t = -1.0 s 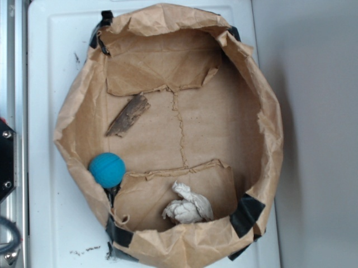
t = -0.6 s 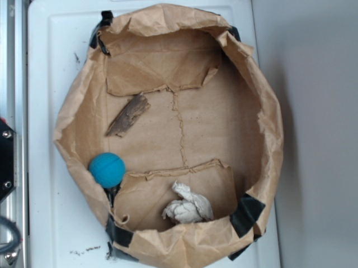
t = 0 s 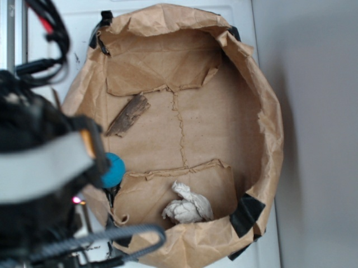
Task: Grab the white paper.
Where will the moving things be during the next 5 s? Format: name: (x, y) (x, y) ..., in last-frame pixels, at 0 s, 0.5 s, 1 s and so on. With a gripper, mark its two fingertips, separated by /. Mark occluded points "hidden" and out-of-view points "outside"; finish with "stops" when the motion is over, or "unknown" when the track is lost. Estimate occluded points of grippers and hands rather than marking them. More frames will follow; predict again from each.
crumpled white paper: (189, 207) (189, 207) (189, 207) (189, 207) (189, 207) (189, 207) (189, 207) (189, 207) (189, 207) (193, 210) (201, 216)
black robot gripper: (78, 200)/(68, 128) (99, 216)/(86, 145) (138, 202)/(176, 156) (146, 165)/(187, 133) (161, 162)/(199, 137) (162, 157)/(202, 134) (167, 136)/(211, 125) (162, 145)/(209, 138) (156, 179)/(204, 171) (170, 199)/(207, 194) (194, 210)/(215, 207)

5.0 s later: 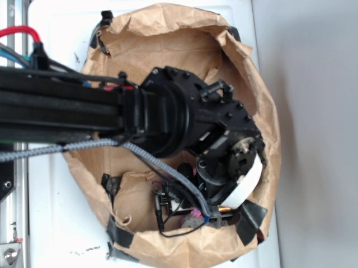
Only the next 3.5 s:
crumpled white paper: (201, 216) (196, 215) (194, 210) (194, 210) (194, 214) (190, 220) (188, 218) (188, 214)
black robot gripper: (194, 210)/(215, 207) (196, 190)/(205, 189) (199, 156)/(205, 155) (182, 174)/(209, 172) (177, 200)/(220, 195) (170, 214)/(211, 211) (173, 206)/(201, 204) (177, 198)/(195, 195)

